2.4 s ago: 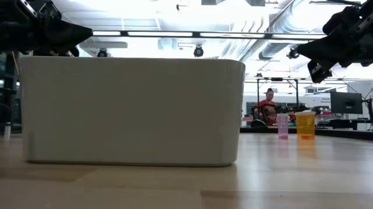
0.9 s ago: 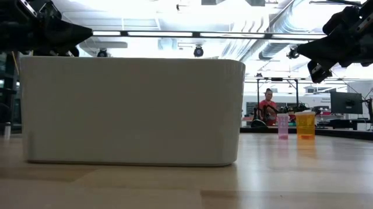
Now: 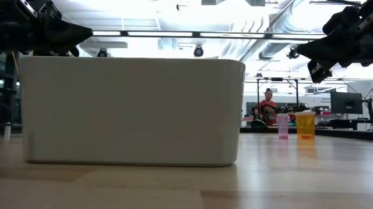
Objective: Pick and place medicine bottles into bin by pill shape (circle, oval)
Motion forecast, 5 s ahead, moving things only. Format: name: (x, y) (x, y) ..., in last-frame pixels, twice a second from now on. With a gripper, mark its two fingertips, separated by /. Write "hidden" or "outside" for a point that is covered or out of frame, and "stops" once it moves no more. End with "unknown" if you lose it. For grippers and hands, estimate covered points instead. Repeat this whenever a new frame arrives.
orange pill bottle: (305, 125) (305, 125) (305, 125) (305, 125) (305, 125) (305, 125) (305, 125) (305, 125) (306, 125) (308, 125) (293, 106)
robot's right gripper: (296, 51)/(296, 51) (296, 51)/(296, 51) (296, 51)/(296, 51) (296, 51)/(296, 51) (292, 50)/(292, 50) outside (286, 70)/(303, 75) (292, 103)/(312, 103) (296, 119)/(318, 118) (298, 121)/(316, 120) (298, 109)/(313, 108)

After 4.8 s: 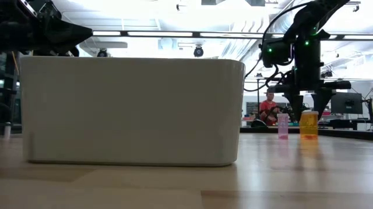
orange pill bottle: (309, 125) (270, 78) hidden hidden hidden hidden hidden hidden hidden hidden hidden
robot's left gripper: (91, 23)/(91, 23) (91, 23)/(91, 23) (91, 23)/(91, 23) (91, 23)/(91, 23) (91, 23)/(91, 23) (91, 23)/(91, 23) (91, 23)/(91, 23) (91, 12)/(91, 12) (104, 12)/(102, 3) (97, 53)/(99, 46) (92, 90)/(102, 85)
robot's right gripper: (300, 120)/(315, 120) (261, 71)/(273, 75) (210, 70)/(221, 75) (207, 112)/(218, 113) (210, 114)/(223, 115) (204, 108)/(220, 109) (220, 69)/(231, 72) (240, 19)/(241, 40) (241, 10)/(241, 33) (241, 11)/(241, 34) (242, 15)/(242, 37)

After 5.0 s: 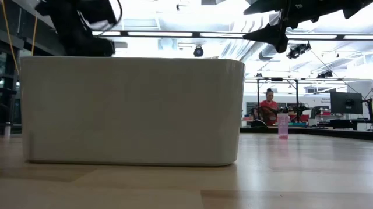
orange pill bottle: hidden hidden hidden hidden hidden hidden hidden hidden (154, 44) (168, 50) (171, 47)
white bottle cap: hidden hidden hidden hidden hidden hidden hidden hidden (161, 33) (175, 41) (178, 37)
robot's left gripper: (92, 90)/(102, 85) (87, 106)/(98, 102) (87, 106)/(97, 103) (90, 94)/(68, 92) (106, 110)/(79, 112) (100, 126)/(76, 127) (100, 119)/(86, 121) (114, 93)/(103, 93) (159, 43)/(157, 34) (172, 51)/(171, 42) (175, 46)/(174, 37)
robot's right gripper: (242, 15)/(242, 37) (242, 17)/(243, 39) (242, 17)/(243, 39) (242, 17)/(243, 39) (242, 17)/(243, 39) (242, 17)/(243, 39) (243, 18)/(243, 40) (239, 9)/(239, 33) (205, 15)/(207, 34) (175, 35)/(180, 48) (170, 31)/(175, 47)

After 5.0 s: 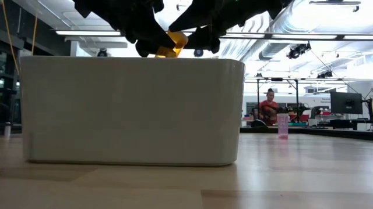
orange pill bottle: (171, 47) (170, 46) (166, 44) (167, 41) (175, 42) (180, 42) (180, 44) (182, 47) (181, 48) stops
white bottle cap: (178, 37) (181, 36) (188, 34) (191, 29) (190, 29) (190, 33) (189, 34) (191, 37) (190, 39) stops
robot's left gripper: (175, 46)/(174, 37) (176, 45)/(175, 36) (164, 43)/(163, 33) (169, 40)/(169, 31) (179, 42)/(180, 33) (184, 38)/(184, 28) (186, 39)/(187, 29) (189, 38)/(189, 28) (186, 42)/(188, 33) stops
robot's right gripper: (170, 31)/(175, 47) (171, 36)/(175, 45) (189, 41)/(191, 48) (184, 25)/(186, 37) (185, 33)/(187, 43) (184, 34)/(186, 45) (182, 37)/(184, 49) (185, 42)/(187, 54) (183, 45)/(185, 56) (181, 43)/(183, 54) (180, 36)/(183, 55)

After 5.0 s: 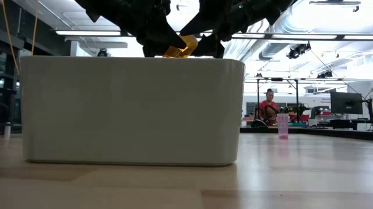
orange pill bottle: (180, 49) (184, 42) stops
white bottle cap: (188, 41) (192, 32) stops
robot's left gripper: (185, 44)/(186, 35) (189, 35)/(191, 26) (189, 36)/(190, 27) stops
robot's right gripper: (180, 36)/(183, 55) (189, 33)/(191, 51) (192, 34)/(194, 51) (205, 37)/(205, 52) outside/(201, 18) (197, 8)/(197, 9) (191, 22)/(191, 22) (191, 24)/(191, 24) (188, 23)/(188, 23) (175, 24)/(175, 24) (179, 25)/(179, 25)

